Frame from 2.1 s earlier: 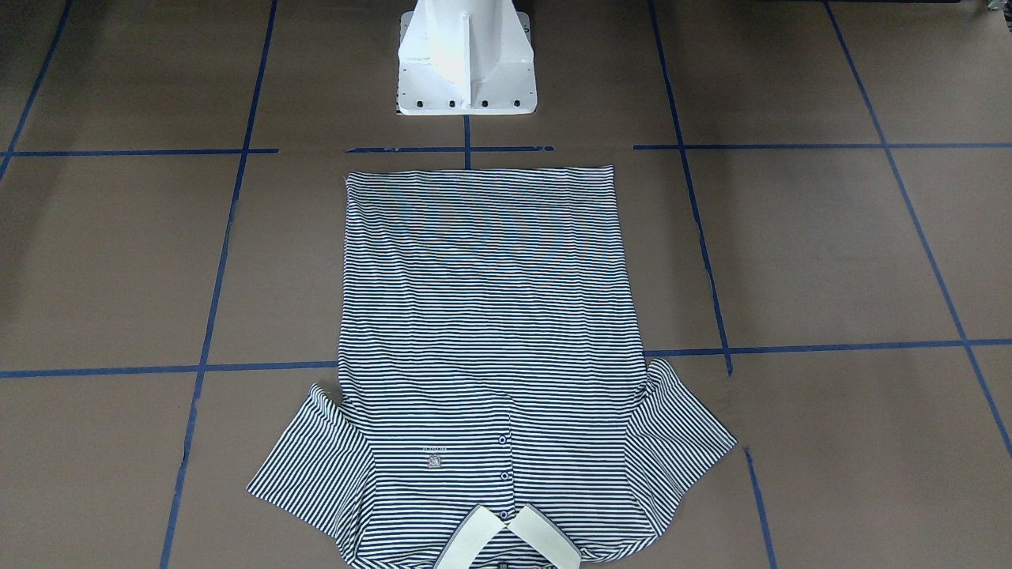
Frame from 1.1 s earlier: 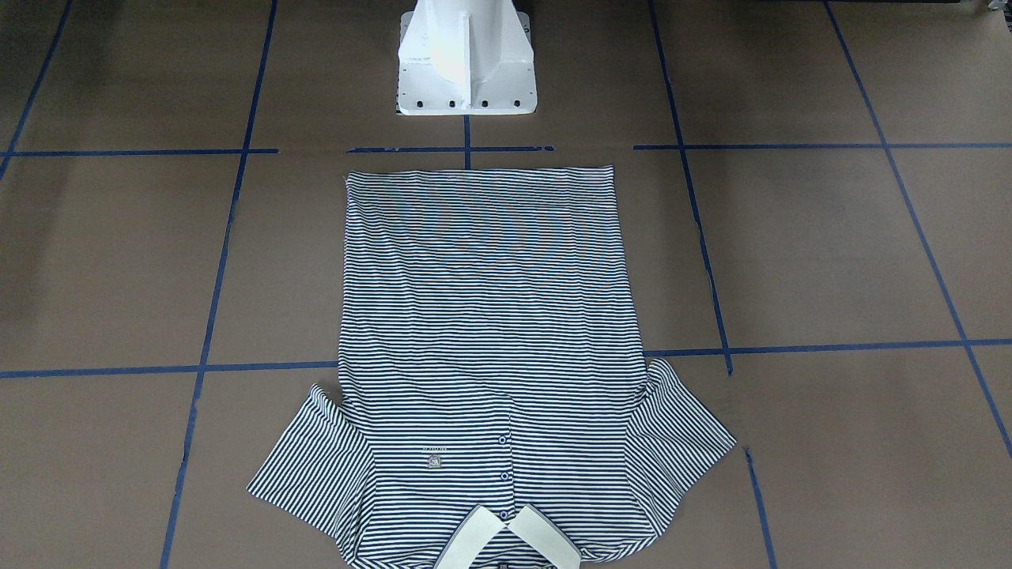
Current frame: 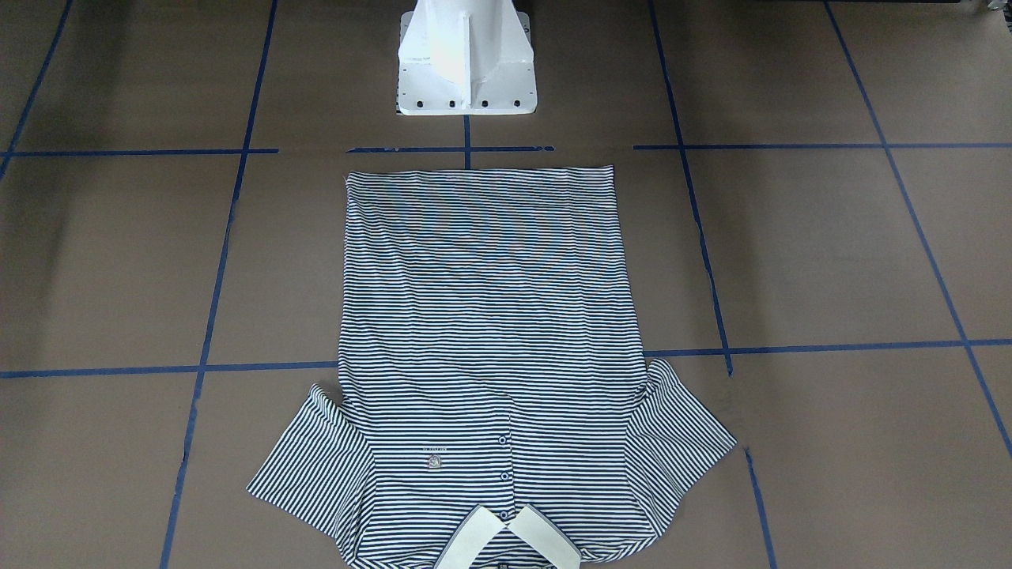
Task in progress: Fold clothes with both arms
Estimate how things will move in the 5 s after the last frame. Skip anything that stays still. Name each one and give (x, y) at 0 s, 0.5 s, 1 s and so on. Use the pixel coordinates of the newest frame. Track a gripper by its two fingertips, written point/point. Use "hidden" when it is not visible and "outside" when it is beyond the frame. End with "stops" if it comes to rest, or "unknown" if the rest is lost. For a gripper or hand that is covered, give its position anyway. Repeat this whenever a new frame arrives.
robot's right gripper: outside outside (130, 448)/(48, 473) (250, 467)/(183, 484) (286, 485)/(236, 496) (282, 491)/(241, 499) (270, 486)/(232, 493) (272, 483)/(235, 489) (275, 483)/(242, 489) (269, 486)/(239, 491) (260, 489)/(252, 490)

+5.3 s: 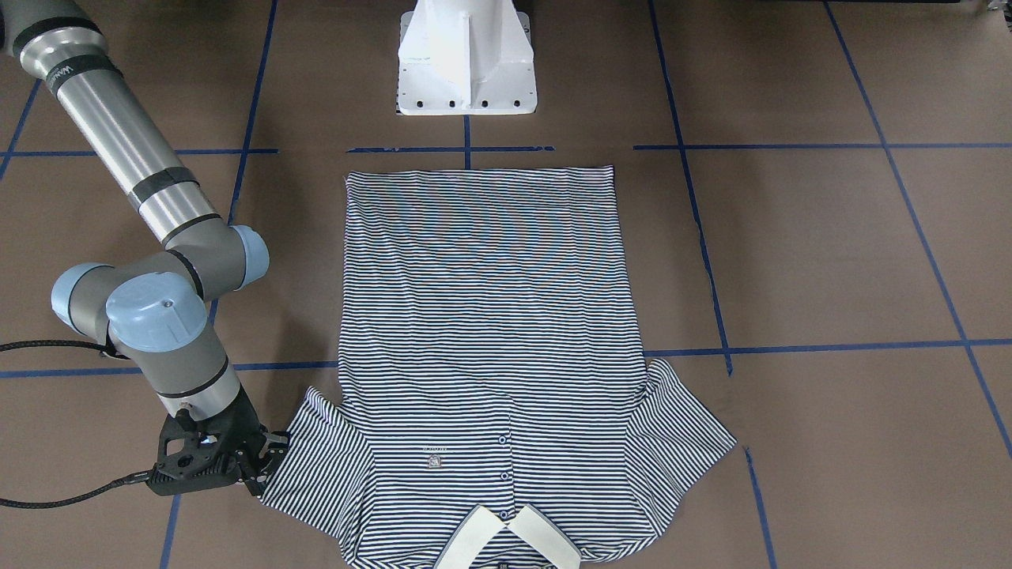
robot's left gripper: outside outside outside outside outside outside/(955, 337) (884, 406)/(815, 385) (791, 434)/(742, 431) (752, 456)/(716, 456) stops
robot's right gripper: (260, 491)/(260, 491) (308, 470)/(308, 470) (425, 444)/(425, 444) (450, 438)/(450, 438) (477, 446)/(432, 445) (401, 455)/(319, 473) (201, 442)/(113, 478) (170, 431)/(82, 468) stops

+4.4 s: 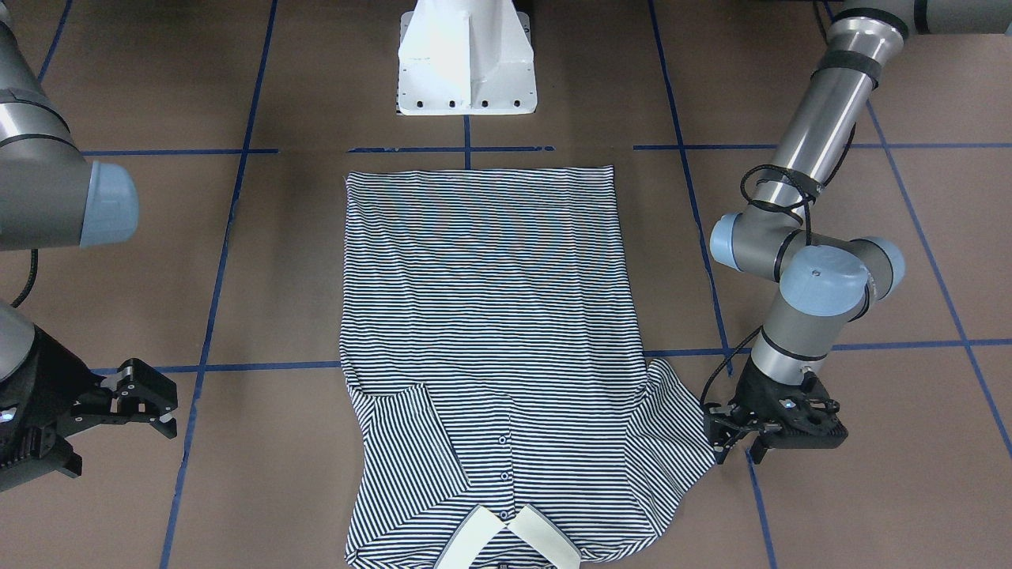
robot's left gripper: (752, 461)/(718, 460) (745, 456)/(711, 455) (745, 454)/(712, 453) (727, 454)/(722, 453) (706, 447)/(706, 447) (624, 439)/(623, 439) (561, 436)/(560, 436) (557, 422)/(530, 423) (613, 355)/(550, 349) (661, 254)/(603, 241) (654, 198)/(606, 190)
robot's right gripper: (171, 432)/(83, 468) (169, 432)/(82, 467) (167, 431)/(80, 467) (167, 431)/(81, 466) (170, 430)/(83, 465) (172, 430)/(86, 464) (173, 430)/(87, 465) (203, 413)/(118, 447) (344, 300)/(275, 319) (404, 171)/(347, 176) (410, 148)/(358, 151)

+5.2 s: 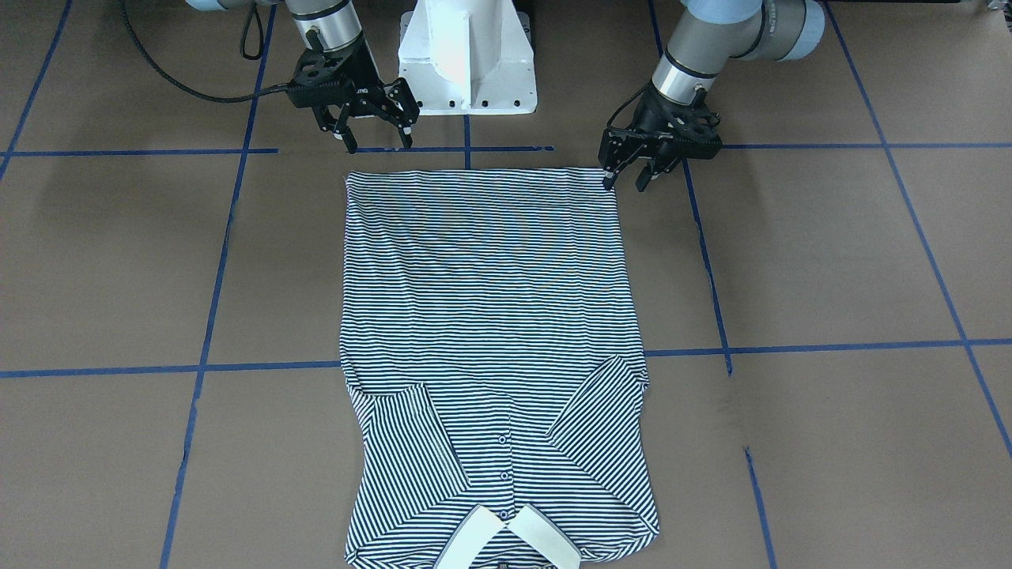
robot's left gripper: (646, 191)/(603, 187) (625, 187)/(600, 187) (617, 182)/(596, 183) (616, 184)/(599, 184) (611, 182)/(599, 182) (602, 179)/(601, 179) stops
robot's right gripper: (408, 148)/(357, 152) (409, 146)/(358, 151) (408, 147)/(358, 152) (409, 147)/(358, 152) (409, 148)/(358, 152) (408, 152)/(357, 156) (392, 177)/(352, 178) (377, 184)/(343, 183) (370, 187)/(343, 186) (366, 188)/(348, 188) (359, 185)/(358, 185)

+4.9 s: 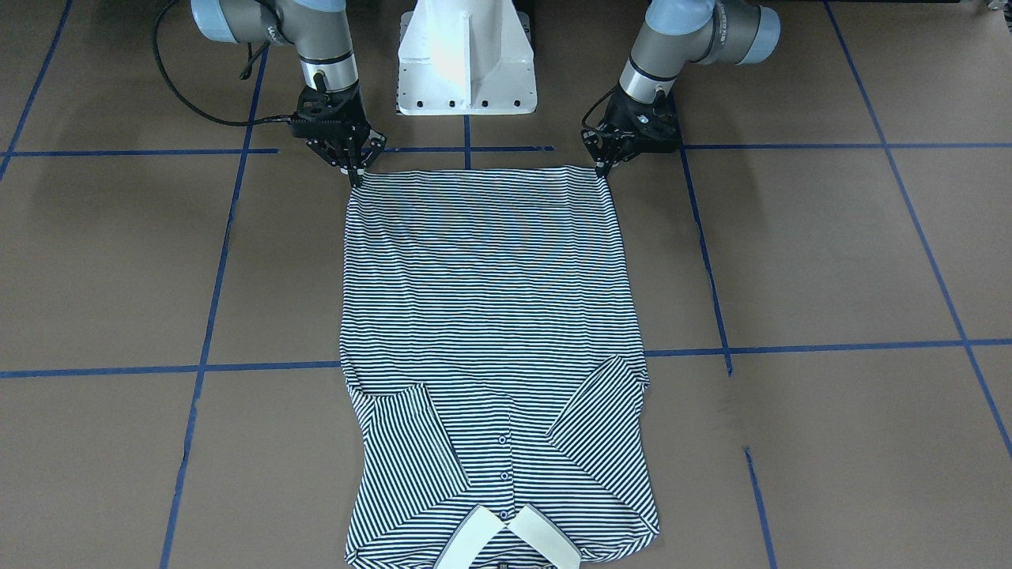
striped polo shirt: (495, 376) (484, 301) (473, 226) (474, 237) (479, 267) (482, 296) stops
robot's left gripper: (598, 178)/(597, 178) (592, 149)/(592, 149) (601, 32)/(600, 31) (605, 14)/(604, 14) (623, 102)/(622, 102) (630, 180)/(628, 180) (641, 273)/(640, 273) (648, 310)/(647, 310) (645, 313)/(644, 313) stops
robot's right gripper: (359, 186)/(358, 186) (353, 149)/(352, 149) (310, 33)/(309, 33) (313, 42)/(311, 42) (326, 142)/(325, 142) (337, 245)/(336, 245) (345, 318)/(343, 318) (335, 345)/(334, 345) (337, 351)/(336, 351) (338, 375)/(337, 375) (338, 383)/(326, 383)

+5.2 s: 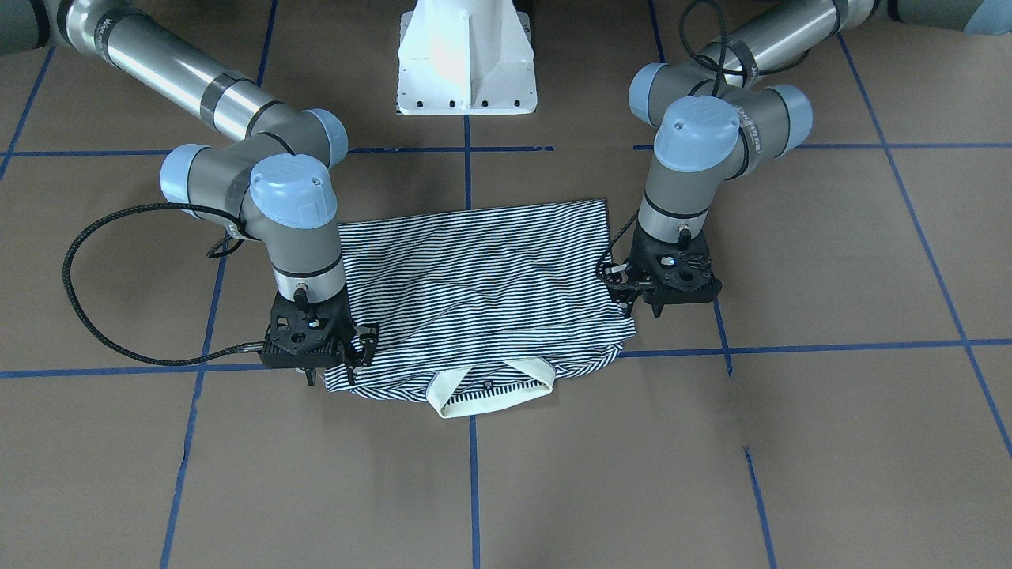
striped polo shirt: (476, 302) (476, 302) (476, 302) (476, 302) (476, 302) (476, 302) (477, 303) (479, 304) (484, 307) (531, 338) (579, 368)
robot's left gripper: (649, 314)/(630, 315) (675, 291)/(619, 289) (665, 233)/(615, 230) (621, 215)/(596, 215) (601, 203)/(579, 203) (601, 204)/(580, 204) (604, 206)/(583, 206) (594, 207)/(591, 207) (610, 218)/(610, 218) (684, 289)/(684, 289) (735, 407)/(734, 407)
robot's right gripper: (348, 382)/(319, 382) (325, 374)/(258, 387) (293, 369)/(225, 387) stops

